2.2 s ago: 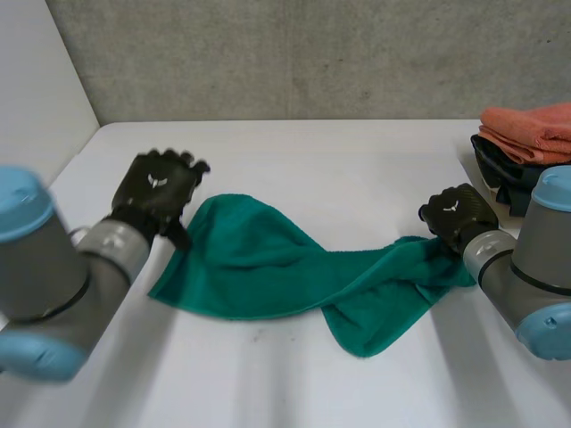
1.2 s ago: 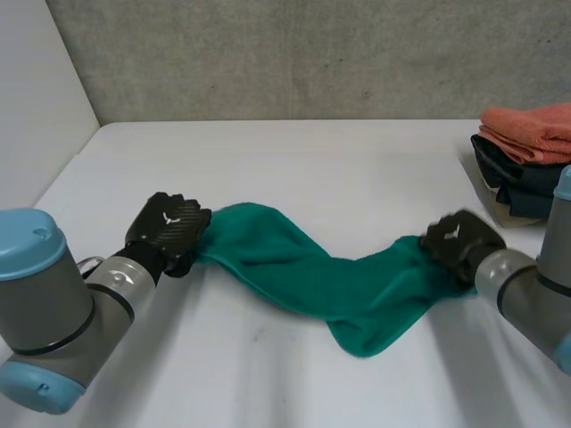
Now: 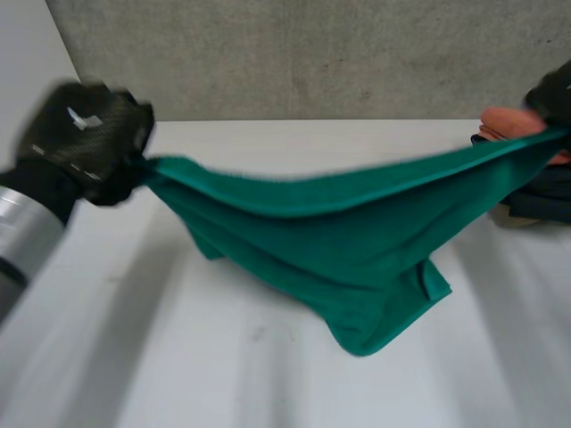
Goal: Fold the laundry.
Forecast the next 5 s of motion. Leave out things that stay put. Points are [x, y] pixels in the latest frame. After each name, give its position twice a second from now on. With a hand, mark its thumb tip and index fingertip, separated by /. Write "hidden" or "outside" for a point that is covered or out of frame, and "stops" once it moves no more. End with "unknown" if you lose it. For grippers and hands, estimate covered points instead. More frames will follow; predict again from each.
green towel: [346, 232] [339, 287] [329, 286] [318, 285] [308, 284] [312, 251] [305, 255] [299, 251] [299, 255] [302, 255] [312, 256]
left robot hand: [134, 178]/[145, 152] [153, 219]/[170, 194] [148, 265]/[170, 237] [143, 311]/[170, 279] [138, 357]/[170, 321] [170, 247]/[181, 225] [157, 259]/[185, 189] [149, 251]/[165, 194] [152, 236]/[165, 186] [165, 249]/[180, 182] [174, 256]/[192, 180]
right robot hand: [564, 138]/[539, 118] [530, 196]/[501, 177] [533, 235]/[501, 212] [535, 275]/[500, 247] [538, 314]/[500, 283] [448, 217]/[430, 190] [456, 215]/[431, 149] [447, 262]/[412, 195] [456, 270]/[420, 205] [478, 275]/[446, 229] [496, 277]/[468, 240]

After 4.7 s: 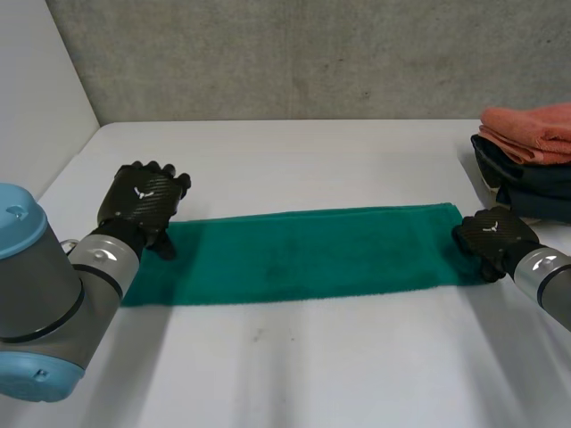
green towel: [303, 255] [330, 259] [371, 264] [409, 269] [381, 270] [353, 271] [326, 273] [303, 277] [285, 281] [281, 281] [278, 280]
left robot hand: [170, 255]/[186, 180] [175, 255]/[194, 179] [177, 255]/[196, 176] [180, 254]/[200, 174] [205, 258]/[228, 178] [230, 263]/[256, 181] [250, 272]/[276, 190] [253, 298]/[270, 218] [257, 307]/[270, 226] [263, 261]/[291, 171] [268, 238]/[303, 143]
right robot hand: [488, 277]/[458, 239] outside outside outside outside outside [421, 284]/[388, 239] [365, 296]/[334, 235] [322, 310]/[289, 237] [319, 330]/[276, 256] [316, 331]/[269, 261]

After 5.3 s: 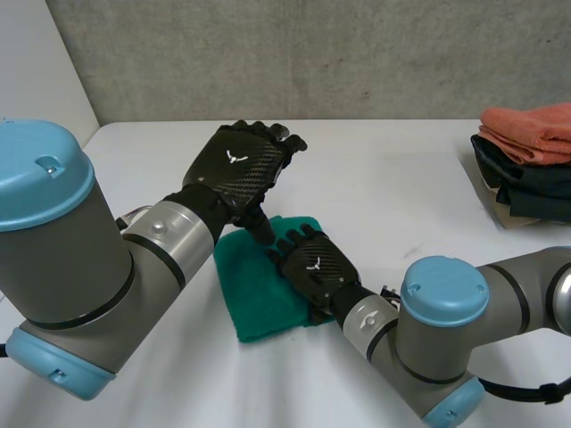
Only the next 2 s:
green towel: [277, 277] [277, 277] [269, 256] [400, 46] [537, 111]
left robot hand: [269, 241]/[304, 146] [269, 244]/[304, 151] [268, 243]/[302, 149] [299, 218]/[352, 105] [335, 254]/[404, 149]
right robot hand: [315, 319]/[270, 254] [317, 328]/[269, 261] [302, 280]/[273, 244] [439, 61]/[421, 20] outside

